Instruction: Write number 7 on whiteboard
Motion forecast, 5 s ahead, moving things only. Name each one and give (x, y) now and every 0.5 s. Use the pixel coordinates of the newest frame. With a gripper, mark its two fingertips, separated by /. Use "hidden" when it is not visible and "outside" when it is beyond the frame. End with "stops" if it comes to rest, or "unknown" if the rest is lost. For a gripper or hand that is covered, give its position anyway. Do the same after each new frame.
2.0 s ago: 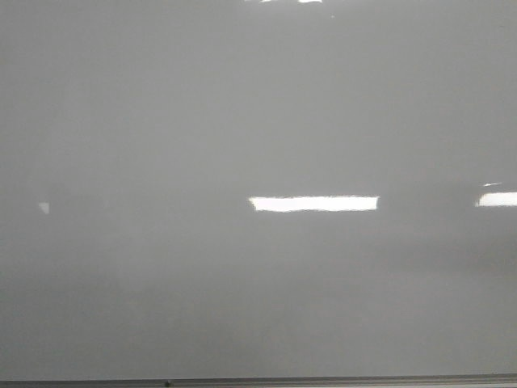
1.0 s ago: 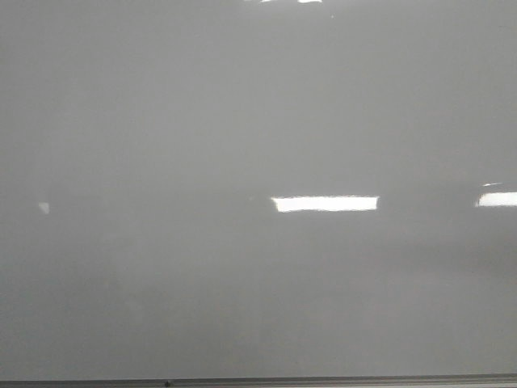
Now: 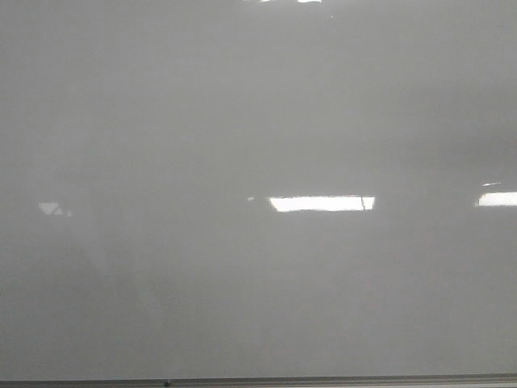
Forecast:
black whiteboard marker with taped red piece: hidden hidden hidden hidden hidden hidden hidden hidden (87, 45) (219, 95) (252, 107)
left gripper: outside outside outside outside outside outside outside outside (71, 102)/(61, 91) (173, 171)/(175, 149) (200, 187)/(204, 163)
right gripper: outside outside outside outside outside outside outside outside outside (452, 134)/(435, 79) (318, 102)/(314, 62)

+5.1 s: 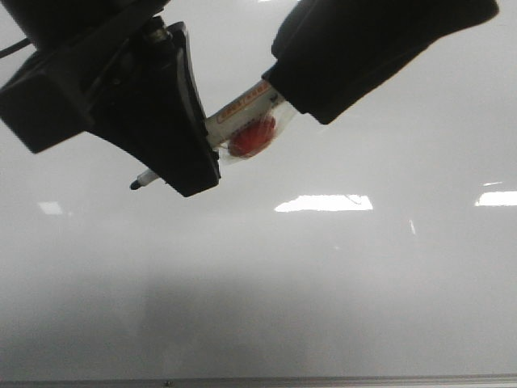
black whiteboard marker with taped red piece: (253, 107) (257, 104) (269, 84) (346, 51) (341, 33) (328, 42) (355, 62) (348, 101) (375, 59) (398, 48) (408, 71)
left gripper: (201, 188)/(205, 163) (206, 184)/(209, 160) (172, 125)/(171, 76) (37, 46)/(35, 25) (6, 26)/(2, 14) (6, 26)/(2, 14) (6, 25)/(2, 13) (23, 37)/(30, 15) (146, 95)/(155, 44) (358, 177)/(334, 105) (354, 156)/(345, 122)
right gripper: (284, 94)/(284, 58) (281, 97)/(273, 74) (299, 74)/(291, 52) (383, 46)/(372, 28) (369, 33)/(361, 15) (348, 42)/(341, 26) (379, 60)/(371, 45) (383, 96)/(371, 75) (441, 50)/(422, 20) (488, 35)/(465, 6) (490, 51)/(449, 17)

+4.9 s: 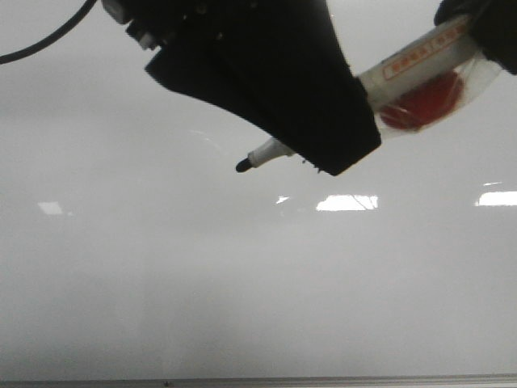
black whiteboard marker with taped red piece: (409, 71) (402, 70) (121, 25) hidden hidden hidden hidden hidden hidden hidden hidden

